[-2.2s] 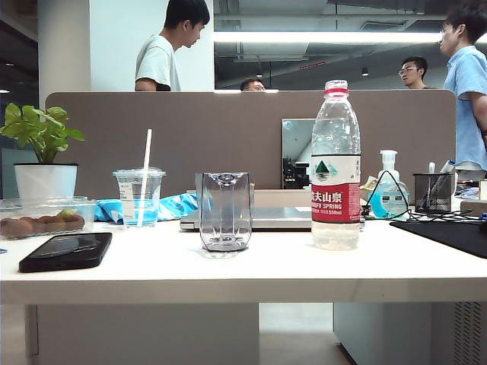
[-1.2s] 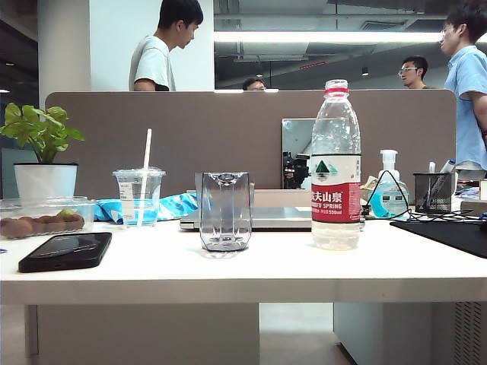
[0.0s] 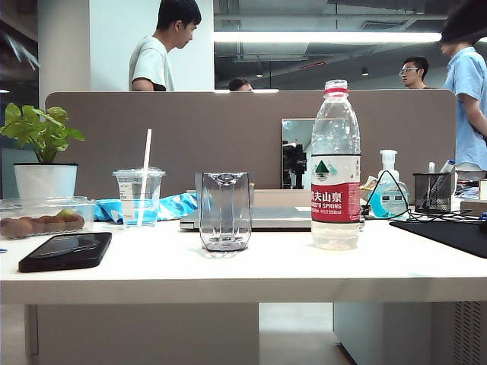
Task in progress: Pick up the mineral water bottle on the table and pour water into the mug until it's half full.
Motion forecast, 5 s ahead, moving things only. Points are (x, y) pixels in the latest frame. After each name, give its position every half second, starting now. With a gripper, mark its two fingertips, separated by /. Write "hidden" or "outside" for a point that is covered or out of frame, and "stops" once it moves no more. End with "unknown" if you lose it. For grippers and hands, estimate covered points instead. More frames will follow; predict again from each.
clear water bottle with red label: (336, 168) (336, 168) (336, 168) (336, 168) (336, 168) (335, 168) (332, 168) (328, 154) (311, 130) (307, 130) (320, 144)
robot's left gripper: (35, 67)/(35, 67) (59, 72)/(59, 72) (61, 70)/(61, 70) (61, 70)/(61, 70) (61, 72)/(61, 72) (61, 72)/(61, 72) (60, 76)/(60, 76) stops
robot's right gripper: (444, 34)/(447, 35) (374, 107)/(388, 107) (346, 136)/(376, 137) (324, 157)/(376, 160) (318, 178)/(367, 179) (306, 185)/(354, 186) (299, 187)/(341, 188) (302, 184)/(328, 181) (299, 161)/(319, 144) (312, 165)/(318, 139) (326, 170)/(325, 142)

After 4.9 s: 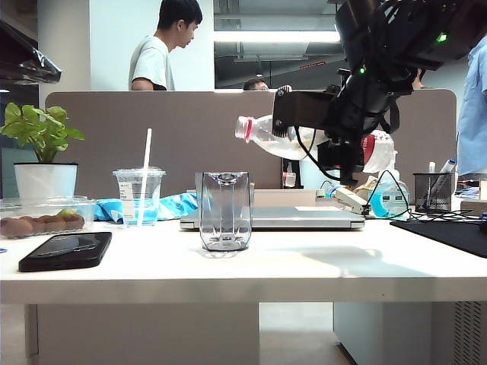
clear water bottle with red label: (318, 141) (326, 151) (324, 148) (324, 144) (322, 138) (322, 136) (319, 134) (318, 138) (318, 140) (317, 158) (316, 167)
robot's right gripper: (322, 167)/(323, 139) (336, 176)/(331, 148) (335, 167)/(327, 140) (334, 165)/(326, 137) (333, 158)/(324, 130) (331, 150)/(322, 121) (328, 149)/(321, 120) (307, 162)/(318, 138) (294, 158)/(320, 155) (289, 177)/(316, 179) (284, 184)/(319, 187)

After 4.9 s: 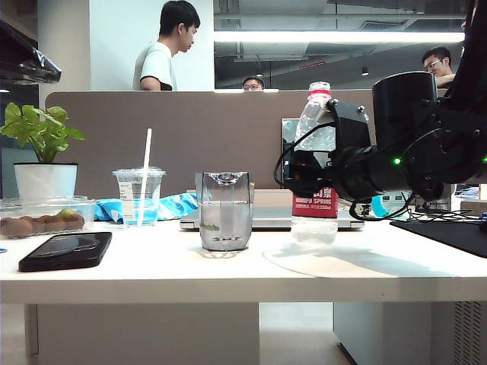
robot's left gripper: (60, 76)/(60, 76) (60, 76)/(60, 76) (60, 76)/(60, 76) (60, 76)/(60, 76) (60, 77)/(60, 77) (60, 77)/(60, 77) (60, 77)/(60, 77) (60, 77)/(60, 77) (60, 77)/(60, 77) (33, 56)/(33, 56) outside
robot's right gripper: (288, 183)/(317, 186) (284, 194)/(327, 196) (302, 181)/(348, 182) (380, 146)/(409, 147) (464, 133)/(465, 133) outside outside outside outside stops

